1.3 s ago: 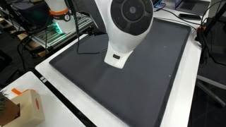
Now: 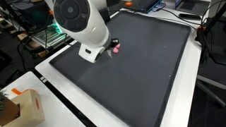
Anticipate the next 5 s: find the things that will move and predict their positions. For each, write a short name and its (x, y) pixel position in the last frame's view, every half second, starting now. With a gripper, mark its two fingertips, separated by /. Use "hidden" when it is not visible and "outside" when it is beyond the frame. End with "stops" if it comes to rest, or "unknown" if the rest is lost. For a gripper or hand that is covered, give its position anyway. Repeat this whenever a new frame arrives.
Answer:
grey dough scraper: (108, 44) (111, 40) (114, 37) (117, 34) (118, 31) (118, 28) (120, 25) (124, 19) (125, 16) (125, 22) (121, 33)
gripper: (108, 49)/(108, 49) (111, 45)/(112, 45) (115, 41)/(115, 41) (117, 36)/(117, 36) (116, 33)/(116, 32) (116, 31)/(116, 31) (119, 29)/(119, 28) (124, 22)/(124, 22) (124, 21)/(124, 20) (125, 26)/(125, 25) (121, 39)/(121, 38)

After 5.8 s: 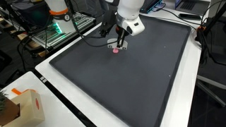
grey dough scraper: (118, 44) (116, 43) (116, 40) (116, 41) (116, 45) (115, 46) (115, 46) (118, 46) (122, 46) (122, 46) (120, 47)
gripper: (118, 47)/(118, 47) (117, 46)/(117, 45) (117, 43)/(117, 42) (117, 45)/(117, 44) (118, 48)/(118, 48) (116, 49)/(116, 48) (115, 49)/(115, 49) (119, 49)/(119, 49) (124, 49)/(124, 49) (123, 50)/(123, 49) (120, 50)/(120, 49)

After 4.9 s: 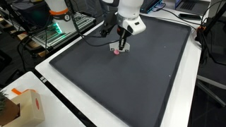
grey dough scraper: (120, 47) (118, 47) (119, 47) (124, 47) (128, 46) (132, 45) (132, 37) (132, 28) (129, 23) (127, 25) (128, 30)
gripper: (120, 50)/(121, 49) (119, 50)/(119, 50) (120, 50)/(120, 49) (125, 50)/(125, 49) (129, 50)/(129, 49) (133, 49)/(133, 48) (135, 42)/(135, 42) (133, 32)/(133, 31) (129, 26)/(129, 26) (127, 28)/(127, 28) (129, 33)/(129, 33)

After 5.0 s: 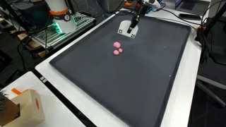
grey dough scraper: (128, 30) (131, 31) (135, 31) (138, 32) (139, 34) (137, 40) (131, 46) hidden hidden (115, 54) (113, 54)
gripper: (129, 33)/(129, 33) (132, 34)/(132, 34) (136, 35)/(136, 34) (138, 35)/(138, 35) (139, 38)/(139, 38) (137, 44)/(137, 43) (131, 49)/(131, 49) (126, 54)/(127, 53) (126, 54)/(126, 54) (117, 56)/(118, 56) (115, 56)/(116, 56)

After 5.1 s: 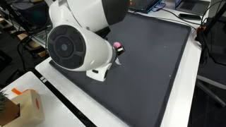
grey dough scraper: (112, 55) (109, 55) (109, 51) (110, 45) (110, 40) (112, 32) (113, 25) (114, 26) (118, 34) (118, 41) (118, 47)
gripper: (114, 57)/(115, 56) (111, 58)/(112, 57) (110, 56)/(110, 56) (109, 49)/(109, 49) (110, 43)/(110, 42) (113, 35)/(113, 35) (114, 29)/(114, 29) (115, 29)/(115, 29) (119, 37)/(119, 37) (120, 46)/(120, 46) (119, 50)/(119, 49)

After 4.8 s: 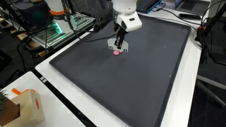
grey dough scraper: (118, 45) (118, 48) (116, 49) (113, 48) (111, 48) (115, 47) (120, 46) (122, 46) (120, 50) (114, 53) (108, 53)
pink dough lump: (116, 53) (116, 53) (115, 53) (113, 53) (112, 53) (115, 53) (118, 52) (120, 52) (118, 55) (114, 59) (110, 60)
gripper: (119, 48)/(119, 48) (119, 51)/(120, 51) (117, 52)/(117, 51) (114, 52)/(114, 51) (112, 51)/(112, 51) (114, 51)/(114, 50) (120, 50)/(120, 49) (124, 50)/(124, 49) (121, 53)/(121, 53) (116, 57)/(116, 57) (111, 58)/(111, 57)

